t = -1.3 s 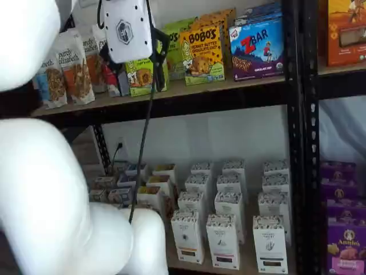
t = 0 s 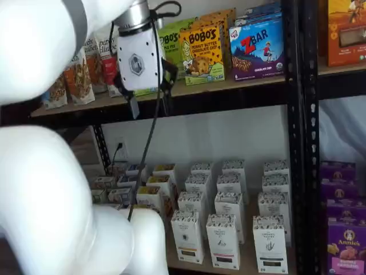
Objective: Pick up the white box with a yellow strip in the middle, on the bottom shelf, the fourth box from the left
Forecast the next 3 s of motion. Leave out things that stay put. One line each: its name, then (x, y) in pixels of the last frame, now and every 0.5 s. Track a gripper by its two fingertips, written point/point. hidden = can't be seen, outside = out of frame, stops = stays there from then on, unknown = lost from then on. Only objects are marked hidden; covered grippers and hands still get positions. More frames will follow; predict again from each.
gripper: (137, 110)/(169, 107) (151, 132)/(180, 131) (161, 150)/(188, 149) (160, 175)/(185, 174) (164, 183)/(187, 182) (167, 190)/(190, 191) (162, 202)/(183, 204)

